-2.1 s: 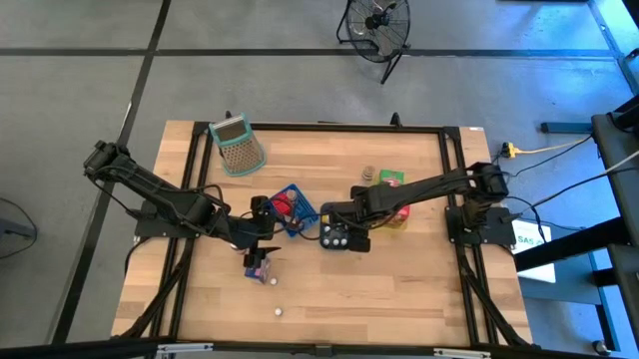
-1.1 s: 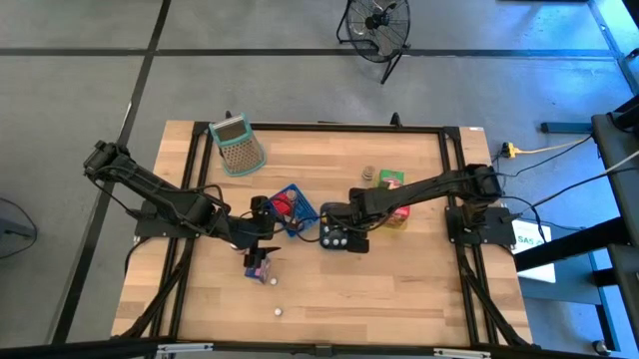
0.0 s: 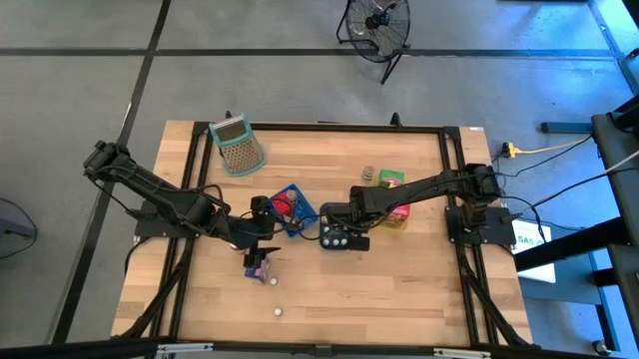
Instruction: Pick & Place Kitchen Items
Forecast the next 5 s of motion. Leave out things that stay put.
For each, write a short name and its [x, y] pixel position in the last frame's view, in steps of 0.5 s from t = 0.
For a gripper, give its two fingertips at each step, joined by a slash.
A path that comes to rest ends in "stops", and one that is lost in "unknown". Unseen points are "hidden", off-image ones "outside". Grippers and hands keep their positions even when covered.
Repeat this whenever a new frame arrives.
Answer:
robot's right gripper: [355, 223]/[356, 220] [356, 221]/[357, 217] [360, 217]/[361, 213] [360, 213]/[360, 210] [366, 212]/[367, 209] [372, 213]/[373, 210] [365, 212]/[366, 209] [370, 214]/[371, 211] [366, 216]/[367, 213] [363, 216]/[364, 212] [360, 215]/[363, 208]

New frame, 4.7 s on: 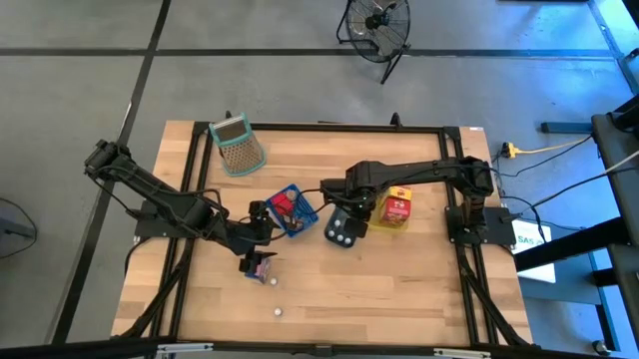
robot's right gripper: [362, 216]/[363, 212] [359, 216]/[362, 207] [354, 214]/[358, 204] [366, 206]/[370, 195] [360, 183]/[366, 173] [365, 156]/[374, 149] [363, 156]/[373, 149] [360, 166]/[372, 157] [363, 172]/[375, 164] stops

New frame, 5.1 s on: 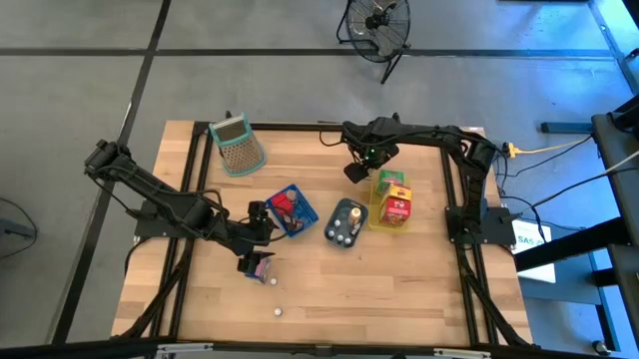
clear plastic jar: [368, 174] [368, 174] [369, 173] [369, 172] [369, 172] [367, 167] [364, 161] stops
robot's right gripper: [363, 175]/[374, 167] [365, 176]/[375, 169] [367, 174]/[375, 169] [367, 170]/[374, 165] [367, 169]/[372, 165] [364, 166]/[375, 157] [358, 156]/[370, 149] [358, 157]/[369, 150] [357, 164]/[368, 157] stops

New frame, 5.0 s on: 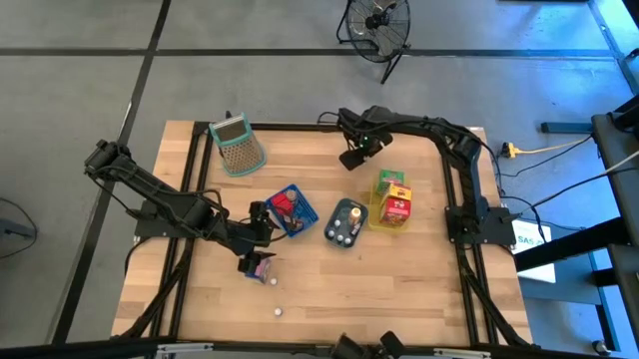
clear plastic jar: [362, 158] hidden hidden hidden hidden hidden hidden hidden hidden hidden [296, 240]
robot's left gripper: [280, 229]/[276, 253] [280, 218]/[278, 242] [283, 214]/[284, 238] [302, 217]/[304, 243] [303, 213]/[308, 232] [299, 213]/[306, 226] [301, 209]/[308, 224] [301, 209]/[308, 223] [300, 209]/[306, 220] stops
robot's right gripper: [359, 163]/[367, 157] [350, 157]/[357, 148] [330, 186]/[335, 174] [315, 223]/[317, 209] [311, 231]/[313, 216] [302, 227]/[305, 213] [295, 227]/[298, 212] [295, 227]/[298, 212] [295, 227]/[298, 212] [295, 225]/[299, 205] [294, 222]/[297, 200]

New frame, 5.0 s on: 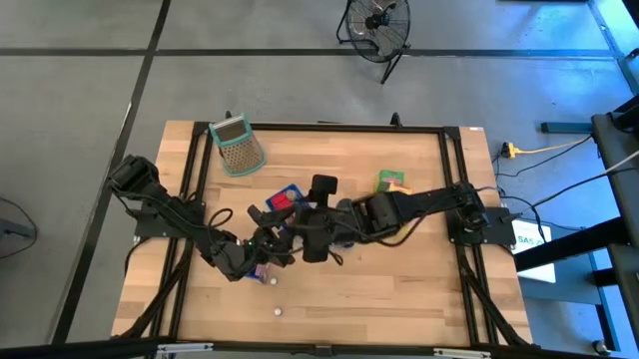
clear plastic jar: [296, 240] [277, 244] [258, 249] [251, 249] [253, 247] [254, 246] [258, 240] [260, 238] [262, 236] [267, 231] [285, 219]
robot's left gripper: [296, 208]/[303, 219] [288, 205]/[296, 217] [264, 226]/[266, 246] [263, 243]/[259, 265] [262, 242]/[257, 264] [263, 238]/[259, 260] [269, 230]/[265, 252] [272, 227]/[267, 249] [276, 226]/[271, 252] [275, 219]/[275, 247] [272, 216]/[277, 238]
robot's right gripper: [294, 222]/[297, 200] [293, 230]/[295, 210] [294, 256]/[298, 235] [278, 279]/[283, 249] [263, 268]/[266, 235] [253, 263]/[253, 229] [252, 254]/[251, 221] [251, 246]/[250, 225] [252, 246]/[252, 225] [256, 243]/[256, 222] [275, 225]/[279, 206]

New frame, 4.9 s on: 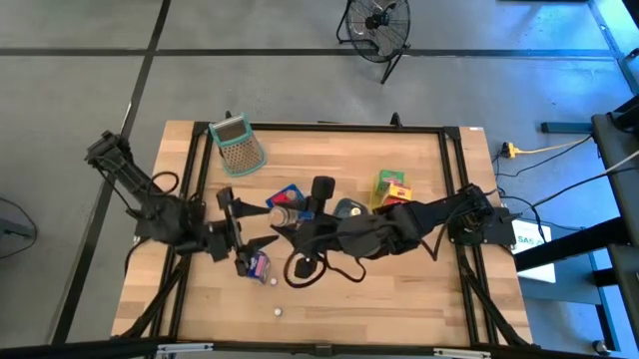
clear plastic jar: [283, 216] [294, 229] [298, 237] [296, 239] [296, 239] [297, 239] [295, 239] [295, 238] [296, 238] [298, 234] [299, 213]
robot's left gripper: [273, 212]/[279, 237] [270, 226]/[274, 239] [280, 236]/[281, 247] [288, 239]/[285, 249] [293, 238]/[289, 248] [298, 242]/[292, 252] [304, 244]/[297, 253] [303, 244]/[297, 252] [303, 241]/[298, 249] [304, 236]/[298, 245] [304, 207]/[299, 219]
robot's right gripper: [272, 223]/[275, 204] [287, 238]/[289, 221] [288, 246]/[289, 231] [287, 250]/[287, 236] [288, 251]/[288, 236] [289, 250]/[289, 236] [289, 250]/[289, 236] [289, 249]/[288, 235] [286, 243]/[286, 226] [303, 249]/[303, 230] [338, 268]/[337, 252]

